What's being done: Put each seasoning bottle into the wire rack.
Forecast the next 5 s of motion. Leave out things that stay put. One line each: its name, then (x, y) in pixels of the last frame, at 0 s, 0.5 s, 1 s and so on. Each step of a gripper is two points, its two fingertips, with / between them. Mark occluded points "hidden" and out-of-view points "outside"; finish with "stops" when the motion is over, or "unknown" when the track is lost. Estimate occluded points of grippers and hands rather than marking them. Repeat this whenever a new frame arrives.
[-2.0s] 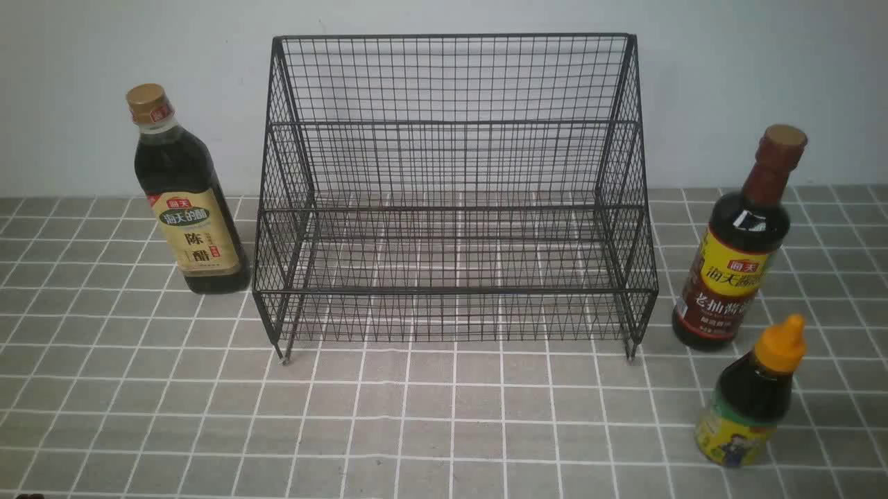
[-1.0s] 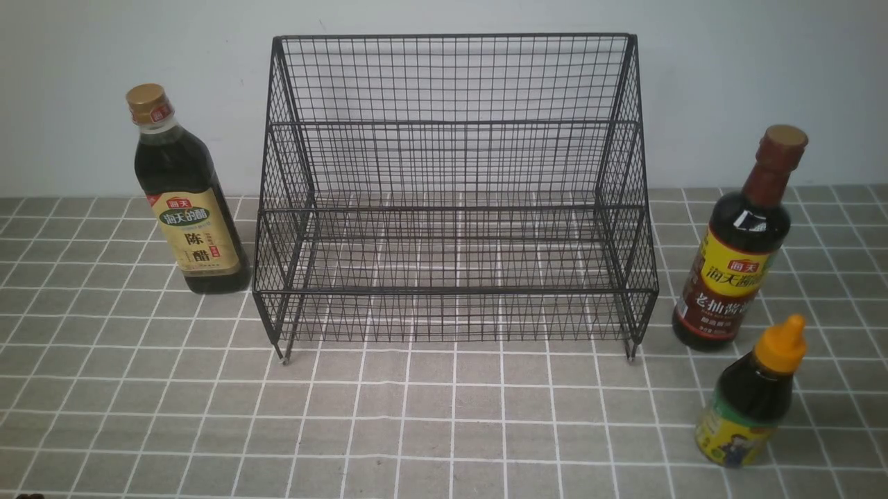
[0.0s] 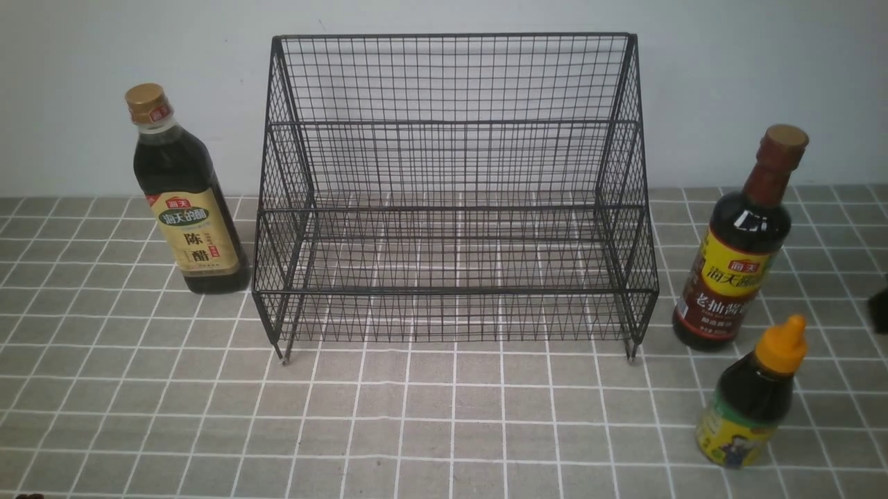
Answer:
small sauce bottle with orange nozzle cap: (749, 396) (749, 396) (760, 402) (686, 266) (613, 216) (591, 204) (582, 235) (576, 259) stops
robot's right gripper: outside (759, 316)/(833, 313) (767, 356)/(804, 353) (729, 200)/(767, 192) (584, 159)/(619, 147) (573, 135)/(607, 123) (558, 223)/(590, 213) (572, 159)/(631, 142) (845, 25)/outside (748, 140)/(812, 142) (744, 179)/(800, 177)

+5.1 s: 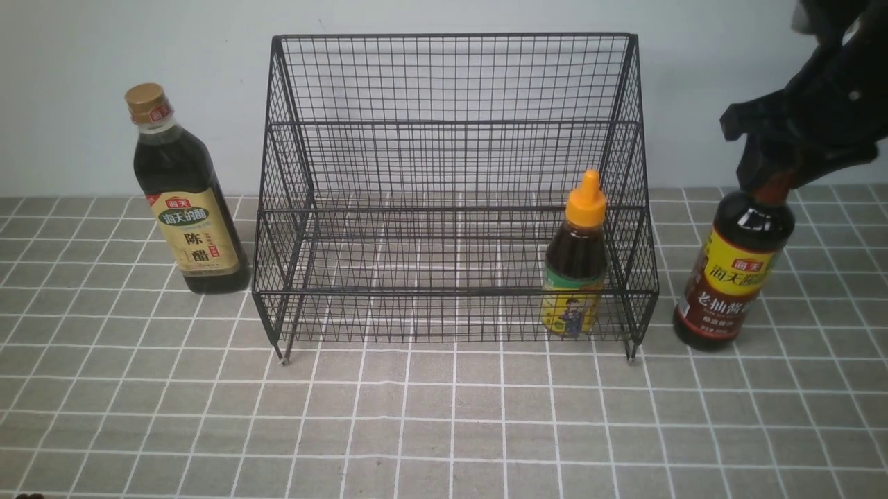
soy sauce bottle with red and yellow label: (741, 244) (753, 231) (703, 160) (652, 88) (608, 77) (584, 144) (575, 169) (569, 166) stops
robot's right gripper: (747, 183)/(787, 181) (762, 163)/(797, 159) outside outside outside (574, 87)/(602, 79) (567, 89)/(614, 79) outside outside outside outside

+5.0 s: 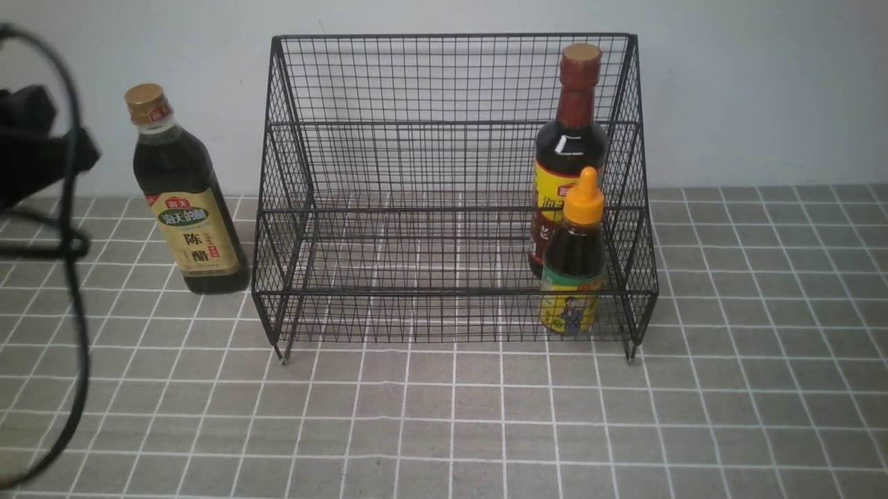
vinegar bottle with beige label: (186, 195) (186, 195) (183, 189) (135, 91) (225, 7) (299, 46) (321, 106) (325, 123) stops
robot's left gripper: outside (46, 14)/(127, 12) (121, 70)/(158, 67) outside outside outside outside outside outside outside outside

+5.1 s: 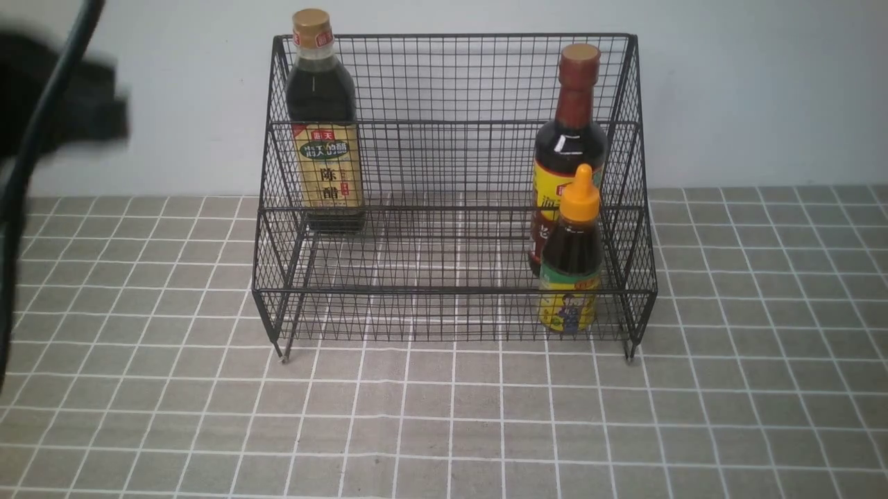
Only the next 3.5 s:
robot's left gripper: (36, 12)/(36, 12) outside outside outside stops

